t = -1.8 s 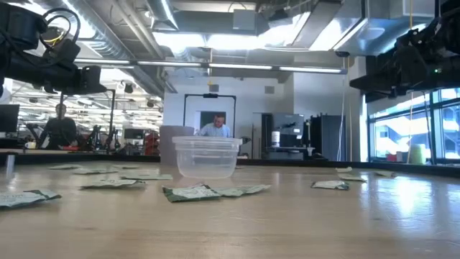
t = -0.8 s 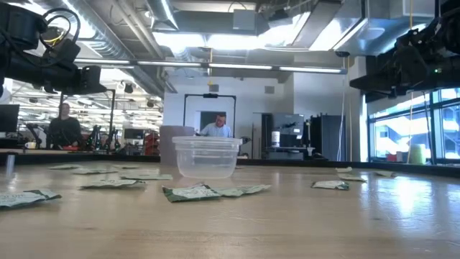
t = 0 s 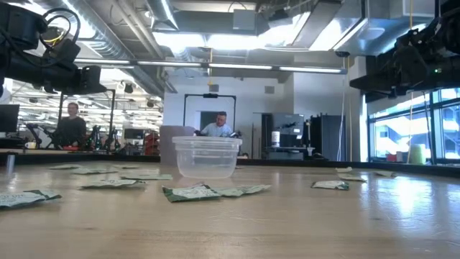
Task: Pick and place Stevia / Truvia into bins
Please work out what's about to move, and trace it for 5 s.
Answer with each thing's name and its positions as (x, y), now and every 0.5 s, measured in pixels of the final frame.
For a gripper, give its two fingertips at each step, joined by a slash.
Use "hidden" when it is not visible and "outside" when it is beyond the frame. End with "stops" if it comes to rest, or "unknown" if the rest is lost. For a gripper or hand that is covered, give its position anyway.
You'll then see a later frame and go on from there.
robot's left gripper: (106, 91)/(106, 91) (106, 90)/(106, 90) (106, 90)/(106, 90) (110, 88)/(114, 87) (121, 75)/(124, 68) (150, 67)/(149, 60) (147, 125)/(146, 124) (131, 159)/(133, 160) (126, 165)/(126, 167) stops
robot's right gripper: (349, 83)/(349, 84) (349, 83)/(349, 84) (349, 74)/(349, 74) (349, 75)/(349, 75) (349, 75)/(349, 76) (349, 69)/(349, 70) stops

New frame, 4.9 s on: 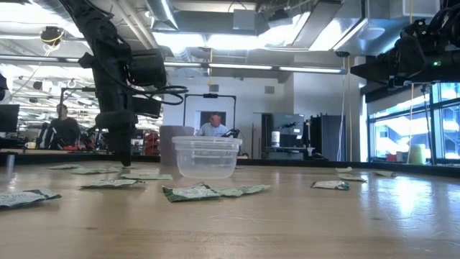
green and white sweetener packet: (126, 167) (126, 167) (126, 167) (126, 167) (126, 167) (126, 167) (126, 166) (136, 157) (164, 148) (186, 157) (209, 167)
robot's left gripper: (126, 167)/(126, 167) (126, 167)/(126, 167) (128, 162)/(128, 162) (131, 160)/(130, 160) (131, 162)/(127, 164) (126, 170)/(122, 172) (129, 165)/(127, 166) (135, 162)/(135, 162) (191, 117)/(190, 117) (211, 115)/(211, 114) (210, 140)/(208, 139)

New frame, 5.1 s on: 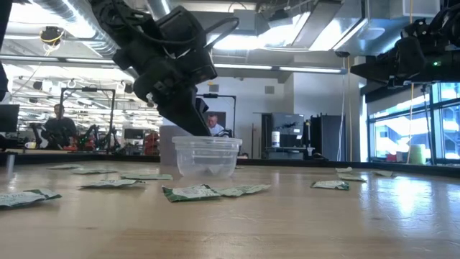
green and white sweetener packet: (147, 176) (147, 176) (147, 176) (147, 176) (147, 176) (148, 175) (151, 173) (149, 170) (143, 155) (185, 134) (207, 136)
robot's left gripper: (211, 139)/(209, 138) (220, 128)/(217, 126) (153, 129)/(150, 128) (148, 130)/(143, 127) (150, 141)/(138, 135) (141, 177)/(132, 179) (137, 181)/(132, 183) (134, 177)/(133, 177) (132, 151)/(131, 151) (198, 121)/(198, 121) (196, 136)/(195, 136)

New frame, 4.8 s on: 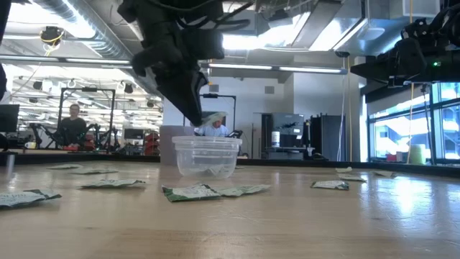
green and white sweetener packet: (210, 121) (205, 154) (211, 168) stops
green and white sweetener packet: (95, 171) (95, 171) (95, 171) (95, 171) (95, 171) (97, 171) (96, 169) (131, 157) (175, 142) (209, 134) (206, 151)
robot's left gripper: (198, 123)/(198, 123) (192, 147)/(191, 148) (175, 108)/(171, 107) (129, 136)/(128, 136) (97, 163)/(97, 164) (100, 172)/(101, 172) (101, 171)/(101, 171) (144, 133)/(144, 133) (212, 101)/(212, 101) (209, 133)/(208, 133) (205, 141)/(204, 141)

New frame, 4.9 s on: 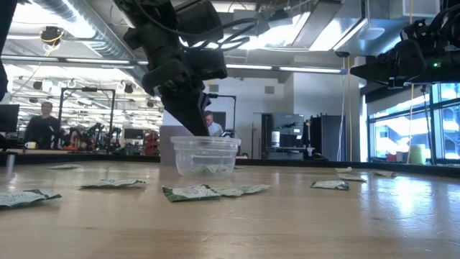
green and white sweetener packet: (206, 147) (207, 165) stops
green and white sweetener packet: (65, 167) (65, 167) (65, 167) (64, 166) (63, 166) (63, 166) (63, 166) (63, 166) (65, 165) (79, 159) (139, 133)
robot's left gripper: (207, 140)/(206, 140) (190, 123)/(188, 122) (132, 117)/(131, 117) (85, 155)/(87, 157) (70, 167)/(72, 169) (71, 168)/(72, 169) (68, 166)/(71, 169) (65, 167)/(69, 170) (69, 168)/(72, 169) (74, 167)/(74, 167) (158, 128)/(158, 128)

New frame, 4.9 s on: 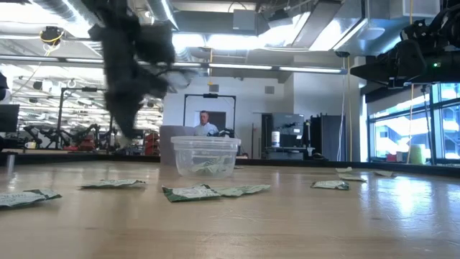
green and white sweetener packet: (125, 140) (193, 106) (197, 135) (200, 157) (201, 164) stops
robot's left gripper: (133, 140)/(133, 140) (201, 105)/(201, 105) (206, 142)/(206, 142) (207, 142)/(206, 142) (195, 91)/(193, 89) (180, 57)/(180, 54) (174, 47)/(174, 45) (173, 49)/(174, 47) (173, 53)/(173, 51) (172, 56)/(172, 54) (172, 57)/(172, 55)
robot's right gripper: (349, 71)/(349, 71) (349, 71)/(349, 71) (349, 71)/(349, 71) (349, 71)/(349, 71) (349, 71)/(349, 71) (351, 56)/(351, 57) (329, 69)/(329, 70) (312, 100)/(312, 102) (329, 114)/(330, 122) (350, 163)/(352, 165) (349, 185)/(351, 184)

